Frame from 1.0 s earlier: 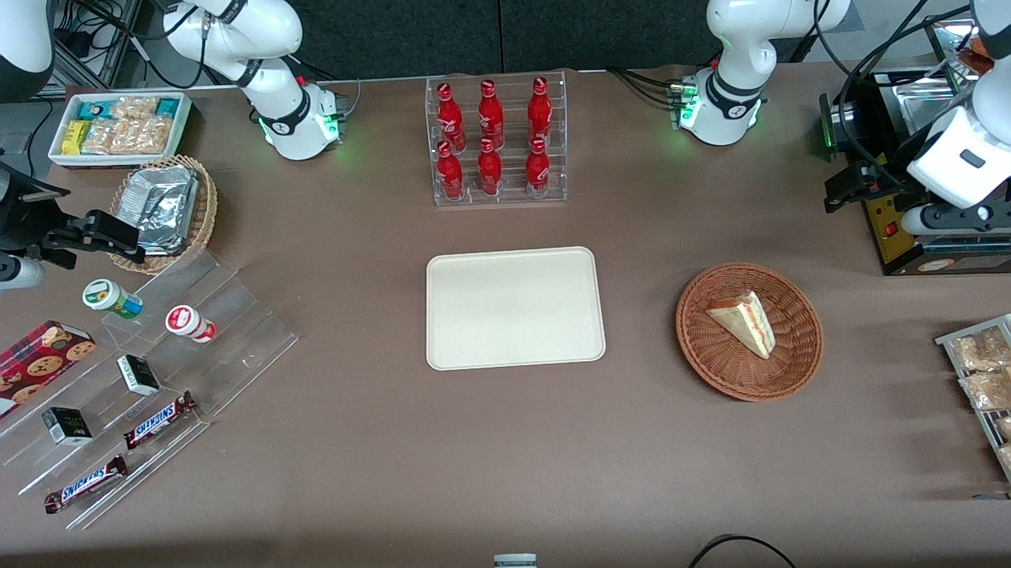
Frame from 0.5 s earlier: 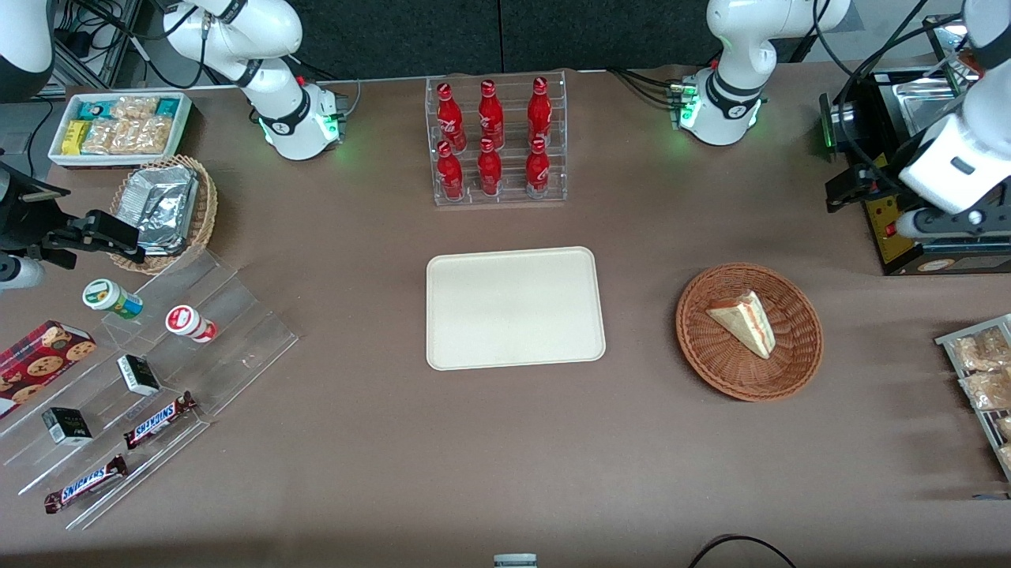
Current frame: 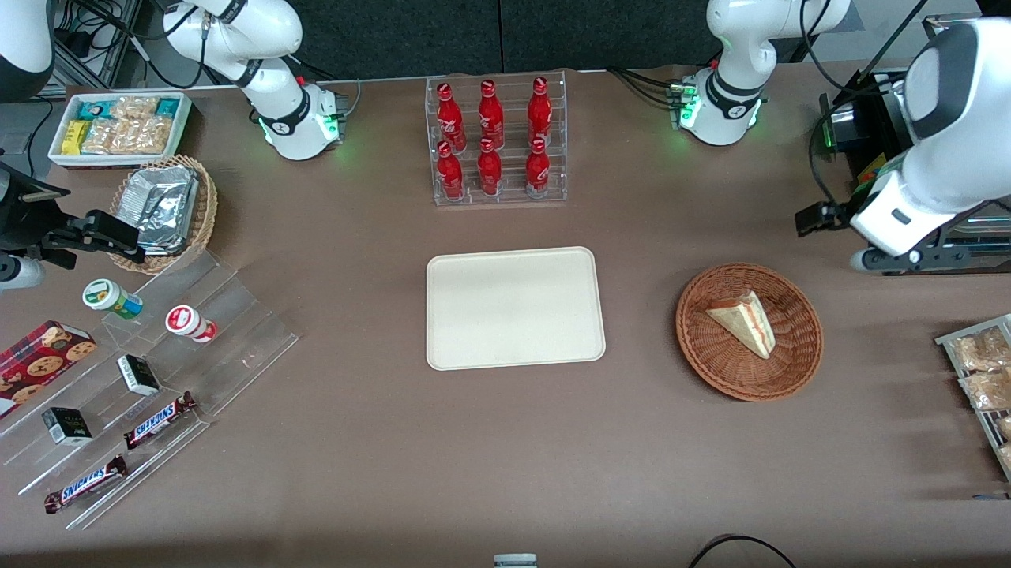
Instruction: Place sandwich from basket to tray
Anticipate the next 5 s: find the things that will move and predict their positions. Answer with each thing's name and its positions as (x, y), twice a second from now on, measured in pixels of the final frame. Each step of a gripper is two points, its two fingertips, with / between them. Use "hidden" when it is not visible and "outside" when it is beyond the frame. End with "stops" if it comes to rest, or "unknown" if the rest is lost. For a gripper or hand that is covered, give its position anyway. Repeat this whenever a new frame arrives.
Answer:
triangular sandwich: (744, 322) (744, 322) (744, 322) (744, 322) (744, 322) (744, 322) (745, 323) (723, 322) (677, 320) (603, 317) (534, 313)
gripper: (802, 232)/(859, 229) (777, 280)/(825, 267) (756, 312)/(793, 289) (743, 312)/(778, 289) (739, 319)/(771, 293) (733, 321)/(762, 294) (735, 317)/(748, 301) (742, 315)/(748, 308) (674, 300)/(681, 295) (586, 286)/(594, 284) (528, 291)/(536, 290)

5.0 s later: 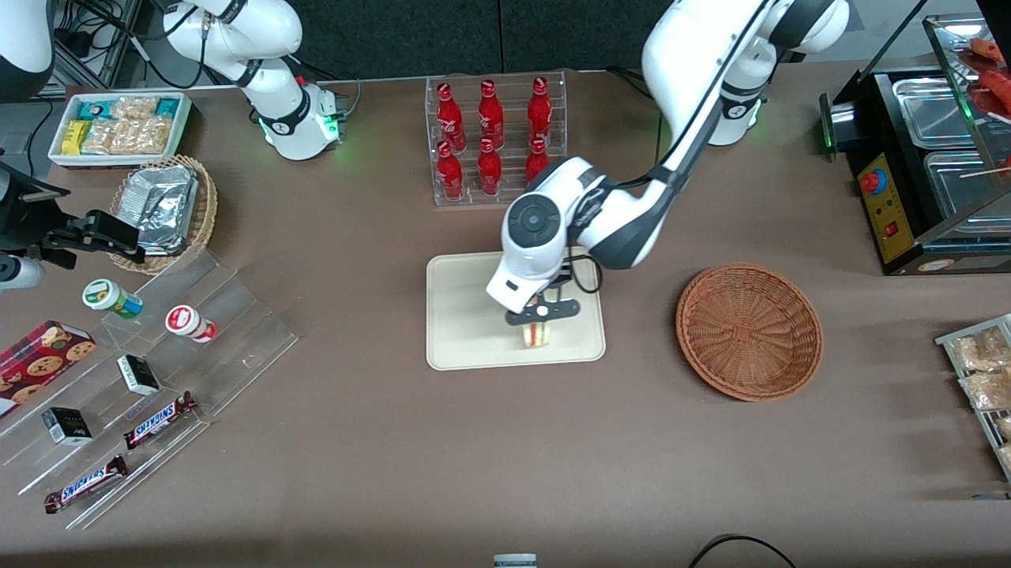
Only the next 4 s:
gripper: (531, 292)/(539, 291) (515, 287)/(522, 286) (517, 289)/(524, 288) (505, 289)/(534, 286) (489, 288)/(532, 284) (533, 305)/(579, 296) (601, 309)/(650, 302) (678, 295)/(731, 292) (747, 261)/(804, 263)

